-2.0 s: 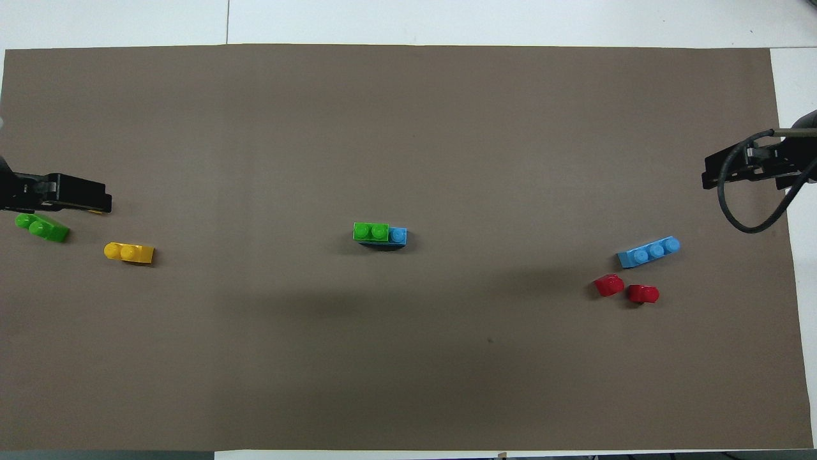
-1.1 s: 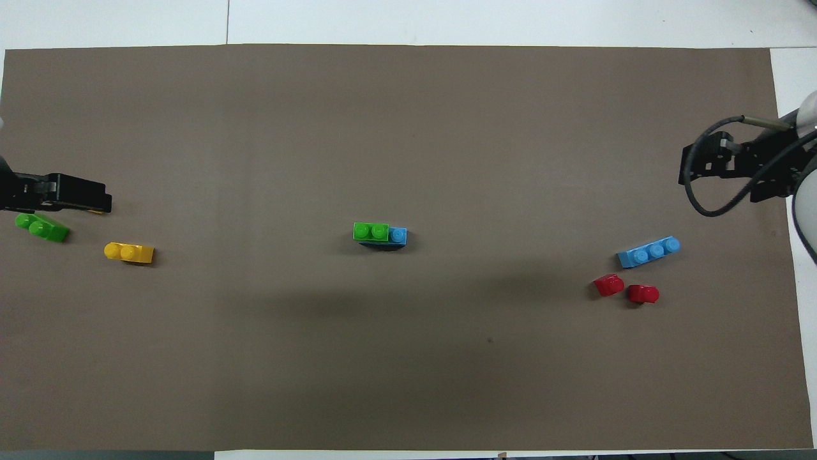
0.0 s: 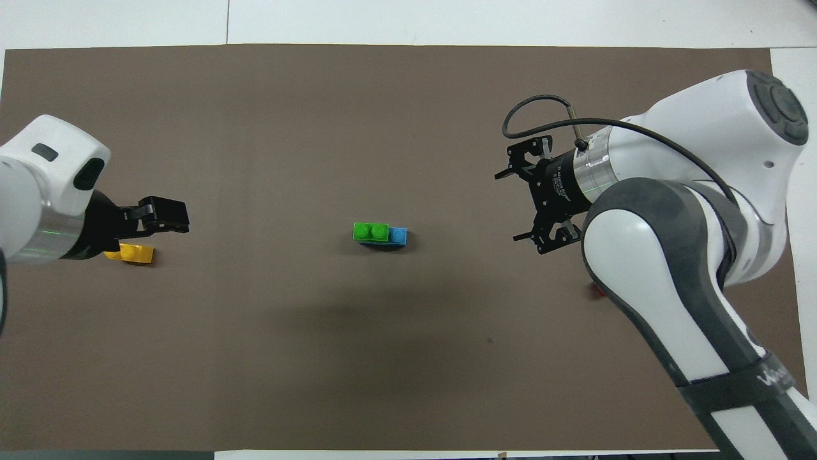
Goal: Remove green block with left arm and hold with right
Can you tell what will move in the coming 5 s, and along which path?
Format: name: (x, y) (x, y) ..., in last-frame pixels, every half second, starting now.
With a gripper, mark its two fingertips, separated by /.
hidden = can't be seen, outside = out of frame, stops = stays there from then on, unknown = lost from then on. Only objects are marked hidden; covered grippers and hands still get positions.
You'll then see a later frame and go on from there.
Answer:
green block: (371, 233) (371, 233) (371, 233) (371, 233) (371, 233) (371, 233) (371, 233) (371, 239) (376, 235) (372, 231) (327, 213)
robot's left gripper: (183, 223)/(119, 242) (266, 219)/(225, 265) (312, 219)/(300, 276) (344, 220)/(339, 273) (351, 213)/(351, 264) (351, 204)/(354, 253) (354, 205)/(357, 252) (355, 204)/(359, 251) (361, 215)/(363, 243) (363, 222)/(364, 239) (315, 203)/(316, 222)
robot's right gripper: (515, 235)/(498, 179) (458, 243)/(453, 191) (434, 253)/(432, 203) (423, 256)/(421, 209) (409, 262)/(407, 217) (404, 264)/(403, 220) (397, 261)/(396, 225) (395, 250)/(395, 234) stops

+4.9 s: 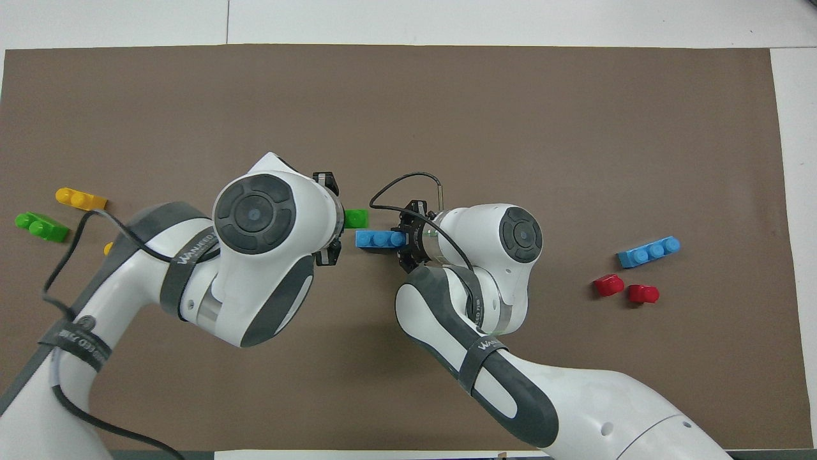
green block: (350, 218) (262, 199) (210, 196) (178, 194) (172, 193) stops
long blue block: (380, 239) (415, 202) (526, 194) (593, 197) (598, 206) (598, 211) stops
robot's left gripper: (336, 208)/(337, 226) (252, 186)/(250, 206) (191, 182)/(185, 200) (167, 178)/(161, 194) (167, 179)/(161, 194) (168, 179)/(161, 194) (166, 174)/(155, 195) (158, 147)/(132, 185) (136, 137)/(91, 167) (109, 160)/(46, 175) (92, 199)/(23, 209)
robot's right gripper: (395, 247)/(395, 231) (424, 214)/(424, 196) (563, 181)/(560, 163) (604, 206)/(601, 190) (610, 214)/(607, 198) (611, 222)/(605, 191) (635, 215)/(624, 167) (708, 208)/(667, 165) (742, 225)/(673, 210) (756, 208)/(686, 205) (759, 209)/(689, 207)

